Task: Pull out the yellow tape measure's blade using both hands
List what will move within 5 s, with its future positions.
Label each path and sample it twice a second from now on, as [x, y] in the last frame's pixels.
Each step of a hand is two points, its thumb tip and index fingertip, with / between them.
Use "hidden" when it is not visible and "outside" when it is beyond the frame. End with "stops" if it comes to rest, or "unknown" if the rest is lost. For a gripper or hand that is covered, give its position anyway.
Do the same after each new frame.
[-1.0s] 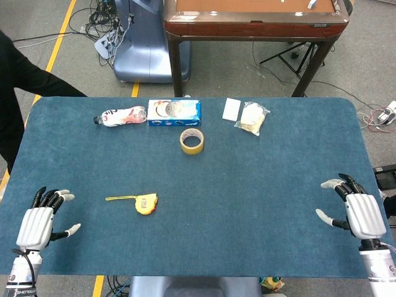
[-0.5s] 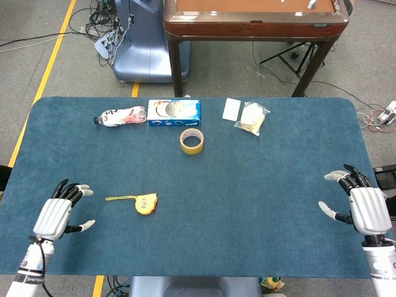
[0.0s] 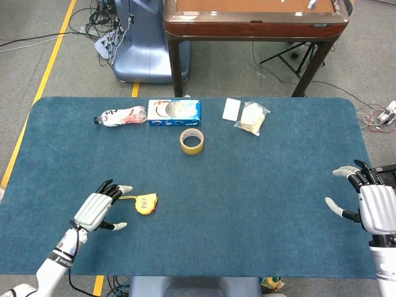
yellow tape measure: [146, 204] [146, 204] [146, 201] [145, 197] [145, 196] [145, 197] [144, 198] [143, 199] [143, 200] [142, 193] [151, 188]
left robot hand: [126, 224]/[132, 188] [147, 222]/[155, 186] [147, 214]/[152, 180] [143, 209]/[148, 180] [142, 207]/[150, 181] [142, 211]/[153, 184] [140, 213]/[149, 188] [140, 212]/[148, 190] [142, 211]/[147, 190] [143, 205]/[146, 183] [152, 201]/[154, 177]
right robot hand: [326, 198]/[333, 173] [327, 199]/[335, 174] [329, 200]/[336, 175] [330, 201]/[338, 176] [334, 201]/[342, 177] [336, 203]/[345, 178] [335, 204]/[343, 179] [335, 204]/[343, 179] [334, 204]/[343, 179] [316, 202]/[321, 176] [269, 198]/[269, 173]

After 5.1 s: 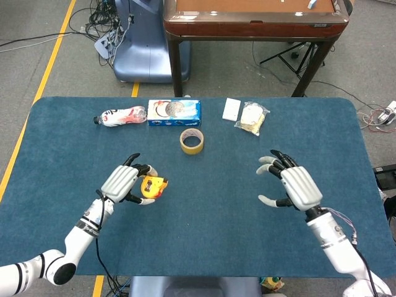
yellow tape measure: [153, 187] [162, 183] [167, 184] [167, 184] [168, 184] [167, 183] [163, 182] [162, 182] [162, 182] [154, 183] [138, 187]
left robot hand: [155, 200]/[156, 176] [164, 197]/[165, 170] [170, 198]/[170, 171] [169, 198]/[170, 171] [171, 198]/[171, 171] [170, 197]/[170, 171] [166, 195]/[166, 169] [164, 195]/[164, 169] [165, 196]/[165, 170] [157, 197]/[157, 172] [140, 200]/[141, 176]
right robot hand: [259, 197]/[257, 173] [218, 194]/[216, 176] [196, 191]/[194, 173] [188, 190]/[186, 171] [184, 191]/[181, 172] [183, 192]/[180, 173] [185, 191]/[184, 176] [187, 186]/[187, 179] [188, 182]/[189, 178] [198, 179]/[199, 176] [221, 176]/[222, 174]

